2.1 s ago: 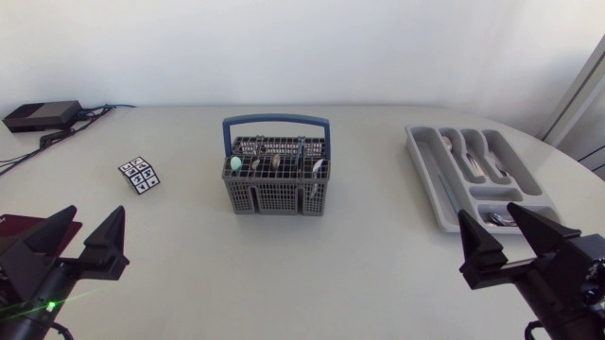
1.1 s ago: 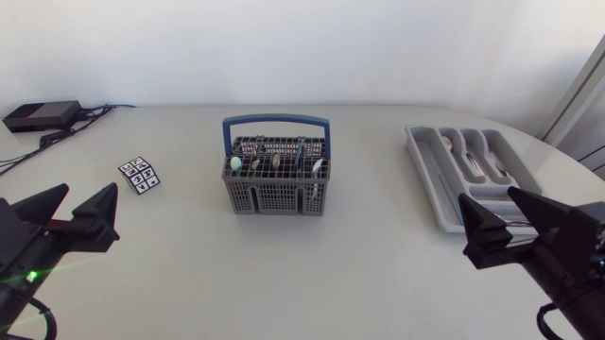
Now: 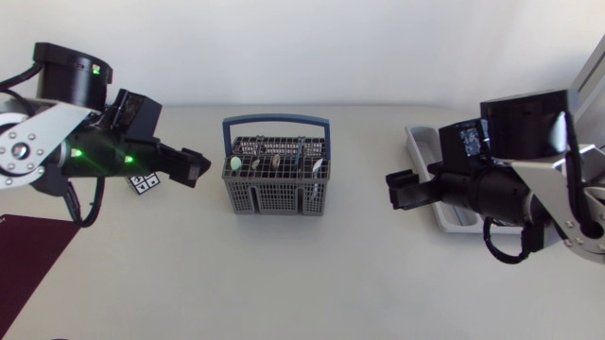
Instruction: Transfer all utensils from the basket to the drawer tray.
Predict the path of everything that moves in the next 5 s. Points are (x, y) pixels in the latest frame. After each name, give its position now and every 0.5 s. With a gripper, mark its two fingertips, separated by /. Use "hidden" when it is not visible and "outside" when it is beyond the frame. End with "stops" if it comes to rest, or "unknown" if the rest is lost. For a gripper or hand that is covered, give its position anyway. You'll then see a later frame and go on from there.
light green plastic spoon: (239, 179) (239, 179) (239, 179) (239, 177) (237, 154) (233, 119) (274, 163) (325, 229) (328, 229) (327, 232) (390, 221)
robot's left gripper: (176, 151)/(212, 165) (218, 146)/(242, 157) (238, 161)/(245, 164) (240, 160)/(241, 160) (233, 142)/(233, 142) (208, 90)/(209, 90) (289, 163)/(290, 163) (321, 213)/(321, 214) (324, 213)/(324, 213) (318, 193)/(318, 193) (279, 107)/(279, 108)
robot's right gripper: (385, 180)/(429, 170) (361, 202)/(399, 184) (358, 211)/(393, 192) (358, 212)/(393, 192) (354, 215)/(389, 193) (355, 213)/(389, 190) (346, 218)/(375, 185) (318, 248)/(336, 208) (320, 245)/(324, 234) (320, 248)/(321, 247) (380, 233)/(380, 233)

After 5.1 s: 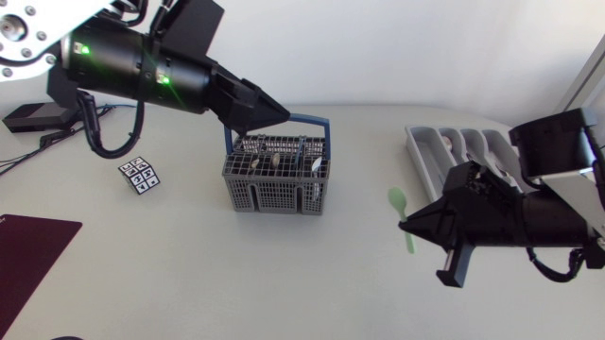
light green plastic spoon: (403, 218) (488, 205) (518, 205) (520, 207) (518, 211) (517, 215) (515, 218) (515, 218) hidden hidden hidden
robot's left gripper: (278, 108)/(278, 109) (268, 130)/(293, 151) (259, 141)/(284, 162) (253, 139)/(278, 159) (246, 138)/(272, 158) (243, 143)/(269, 163) (240, 149)/(266, 170) (244, 150)/(270, 172) (244, 148)/(269, 168) stops
robot's right gripper: (401, 228)/(401, 227) (491, 211)/(491, 211) (514, 210)/(514, 210) (523, 212)/(526, 206) (530, 220)/(544, 192) (497, 221)/(520, 191) (434, 216)/(458, 185) (412, 218)/(437, 187) (377, 226)/(401, 192) (372, 226)/(396, 192) (372, 226)/(396, 192)

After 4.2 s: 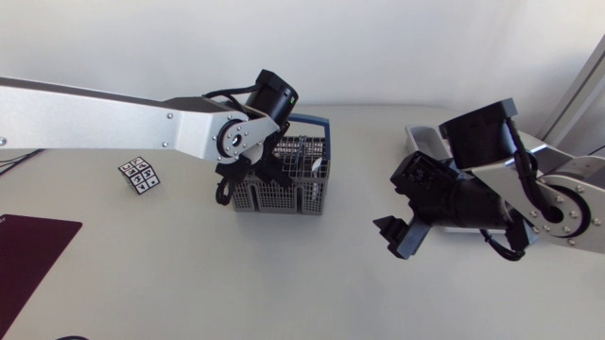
gray cutlery basket with blue handle: (277, 170) (276, 170) (275, 170) (274, 171) (276, 174) (279, 178) (285, 183) stops
robot's left gripper: (245, 146)/(270, 166) (245, 146)/(269, 166) (244, 147)/(268, 167) (242, 147)/(266, 167) (242, 148)/(267, 168) (243, 148)/(268, 169) (259, 159)/(260, 160) (258, 149)/(258, 150) (249, 143)/(267, 157) (226, 120)/(261, 145) (203, 124)/(238, 145)
robot's right gripper: (374, 227)/(398, 193) (372, 225)/(396, 192) (372, 227)/(396, 193) (371, 229)/(395, 195) (371, 231)/(395, 197) (370, 233)/(394, 199) (369, 234)/(393, 200) (368, 237)/(391, 202) (366, 241)/(389, 206) (364, 242)/(387, 207) (350, 241)/(374, 205)

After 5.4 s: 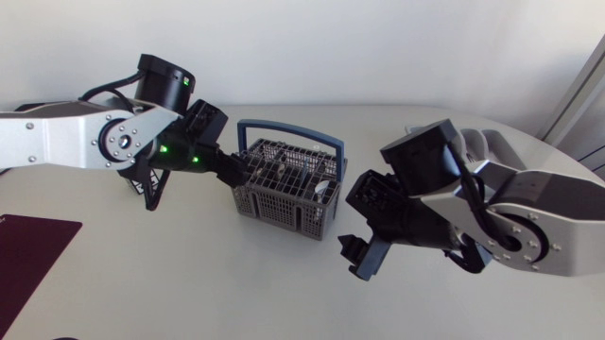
robot's left gripper: (221, 151)/(249, 168) (226, 154)/(252, 164) (231, 164)/(257, 174) (229, 147)/(256, 158) (245, 150)/(274, 171) (248, 161)/(276, 184) (248, 161)/(275, 185) (248, 160)/(276, 183) (245, 152)/(274, 174) stops
robot's right gripper: (339, 242)/(362, 205) (332, 240)/(355, 203) (328, 241)/(350, 204) (328, 241)/(350, 204) (327, 241)/(350, 205) (327, 243)/(349, 206) (326, 244)/(348, 207) stops

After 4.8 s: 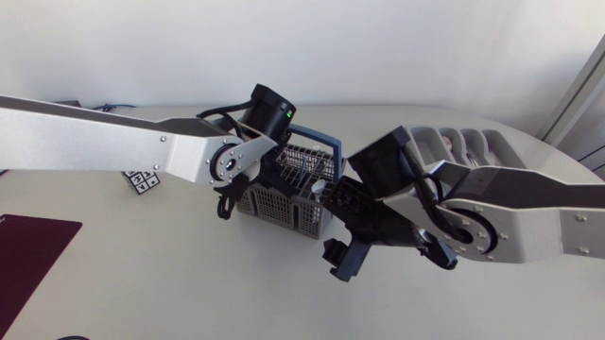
gray cutlery basket with blue handle: (285, 184) (283, 183) (281, 182) (279, 183) (281, 188) (284, 193) (285, 196) (287, 198) stops
robot's left gripper: (249, 150)/(277, 172) (245, 152)/(273, 174) (242, 152)/(270, 175) (240, 153)/(268, 176) (243, 159)/(271, 183) (247, 162)/(274, 189) (263, 175)/(264, 175) (266, 173)/(266, 173) (269, 160)/(269, 160) (257, 129)/(257, 129) (267, 130)/(267, 130)
robot's right gripper: (325, 247)/(347, 211) (325, 246)/(347, 210) (325, 247)/(347, 210) (325, 248)/(347, 211) (325, 249)/(347, 213) (326, 251)/(347, 215) (325, 251)/(346, 217) (326, 250)/(347, 217) (326, 251)/(347, 218) (327, 242)/(350, 206) (342, 236)/(368, 194)

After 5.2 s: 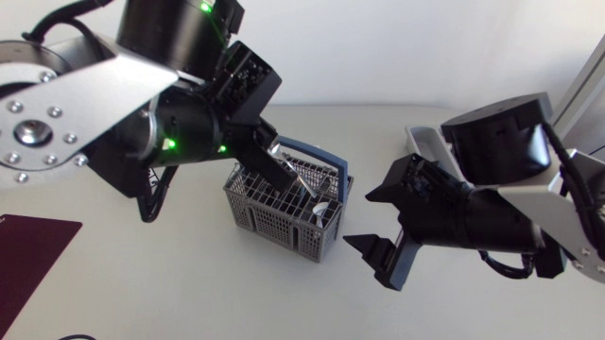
metal teaspoon: (292, 170) (311, 175) (321, 181) (327, 185) (365, 191) (441, 204) (506, 212) (522, 212) (518, 219) stops
robot's left gripper: (274, 129)/(274, 129) (293, 136)/(293, 136) (306, 150)/(306, 150) (305, 147)/(305, 147) (274, 101)/(300, 115) (253, 122)/(278, 139) (258, 147)/(281, 167) (257, 158)/(278, 180) (255, 167)/(275, 190) (284, 171)/(303, 197) (302, 167)/(319, 188)
robot's right gripper: (343, 243)/(368, 199) (327, 216)/(353, 175) (316, 200)/(334, 175) (318, 193)/(321, 189) (346, 196)/(347, 196) (437, 206)/(438, 206) (493, 218)/(493, 218) (513, 216)/(513, 216) (518, 213)/(519, 205) (508, 212)/(516, 187) (458, 223)/(469, 194)

